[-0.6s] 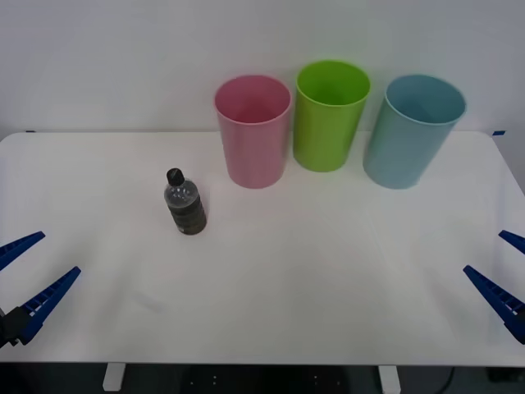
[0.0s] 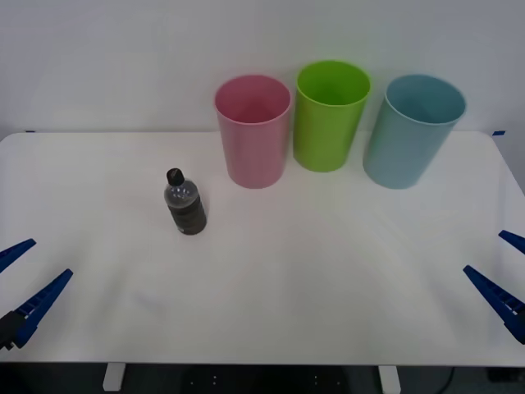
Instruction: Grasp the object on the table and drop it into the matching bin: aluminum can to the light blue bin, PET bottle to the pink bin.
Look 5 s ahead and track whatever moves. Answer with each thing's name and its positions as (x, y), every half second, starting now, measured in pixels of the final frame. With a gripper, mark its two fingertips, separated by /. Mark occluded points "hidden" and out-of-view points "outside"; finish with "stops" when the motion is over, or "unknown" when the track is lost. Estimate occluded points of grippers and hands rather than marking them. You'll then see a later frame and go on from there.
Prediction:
dark PET bottle with black cap: (185, 204) (185, 204) (185, 204) (185, 204) (185, 204) (186, 202) (186, 201) (186, 201) (185, 200) (174, 201) (144, 193)
robot's left gripper: (65, 270)/(30, 243) (75, 271)/(33, 249) (109, 266)/(70, 243) (142, 247)/(105, 224) (166, 229)/(130, 209) (186, 214)/(152, 195) (199, 206)/(166, 187) (206, 206)/(173, 187) (196, 200)/(187, 194) (182, 200)/(177, 196) (153, 195)/(147, 191)

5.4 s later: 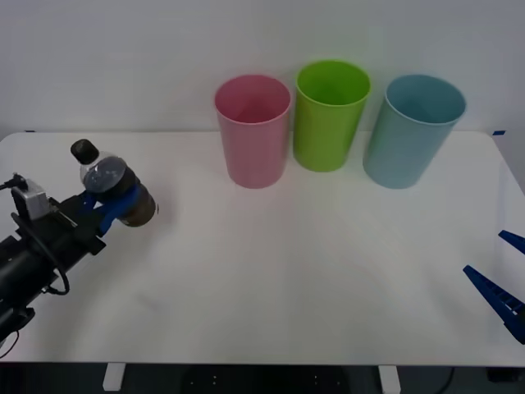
dark PET bottle with black cap: (117, 185) (103, 151) (119, 94) (178, 57) (220, 41) (239, 35) (254, 69) (267, 117) hidden (262, 144) (262, 144)
robot's left gripper: (125, 180)/(118, 176) (111, 147)/(103, 143) (139, 85)/(133, 83) (189, 55)/(183, 53) (230, 40)/(223, 38) (251, 32)/(244, 30) (269, 37)/(235, 26) (265, 39)/(226, 30) (226, 63)/(191, 52) (169, 101)/(137, 87) (109, 155)/(72, 134)

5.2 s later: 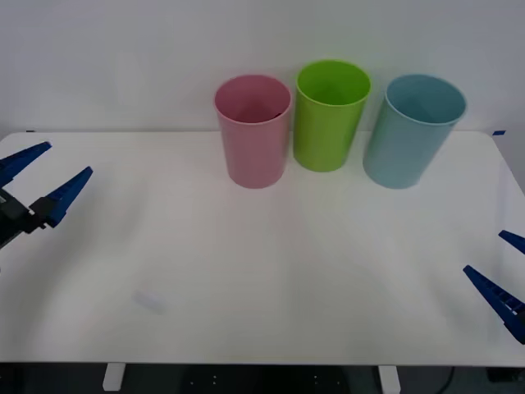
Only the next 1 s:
robot's left gripper: (84, 169)/(45, 147) (32, 203)/outside (14, 231)/outside

